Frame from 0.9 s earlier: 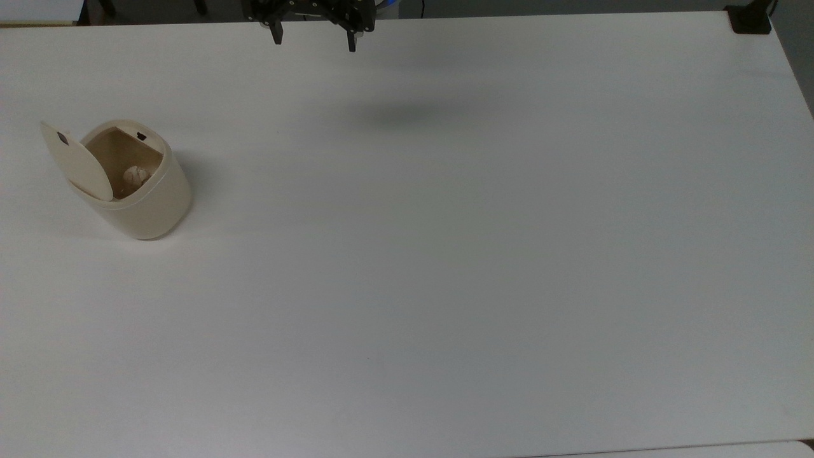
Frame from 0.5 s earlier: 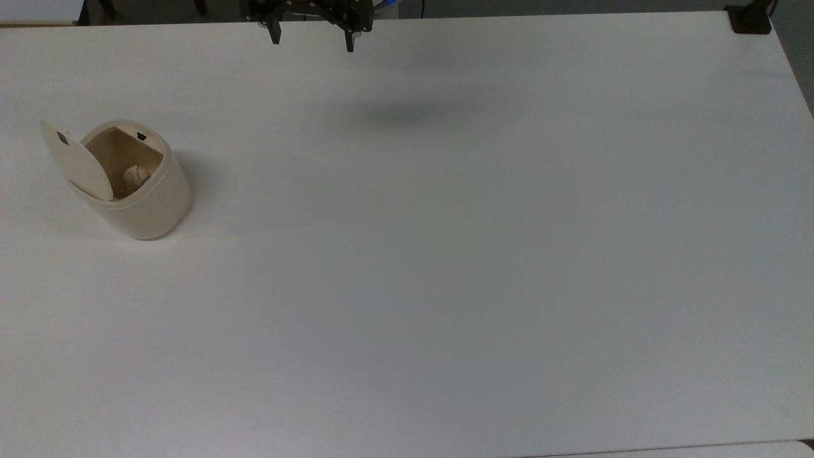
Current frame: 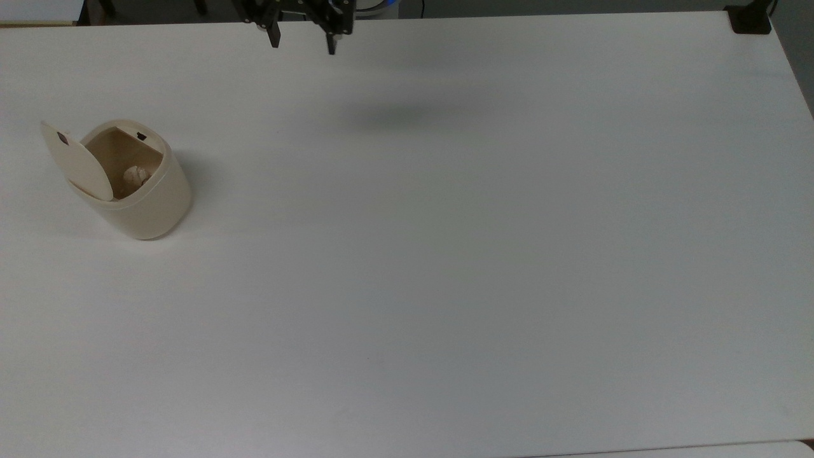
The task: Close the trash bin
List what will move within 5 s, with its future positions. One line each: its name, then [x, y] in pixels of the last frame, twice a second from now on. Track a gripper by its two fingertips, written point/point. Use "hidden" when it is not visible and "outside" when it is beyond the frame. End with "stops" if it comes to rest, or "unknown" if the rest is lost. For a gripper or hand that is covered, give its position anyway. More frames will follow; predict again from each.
beige trash bin lid: [78, 162] [78, 162] [78, 162] [78, 162] [90, 161] [113, 161] stops
gripper: [278, 42]/[330, 49] [163, 65]/[163, 65] [49, 103]/[49, 103] [40, 149]/[41, 149] [77, 141]/[77, 141] [121, 149]/[122, 149] [131, 154]/[131, 154] [127, 137]/[140, 144] [250, 77]/[316, 92] [285, 56]/[356, 66] [284, 58]/[355, 68]

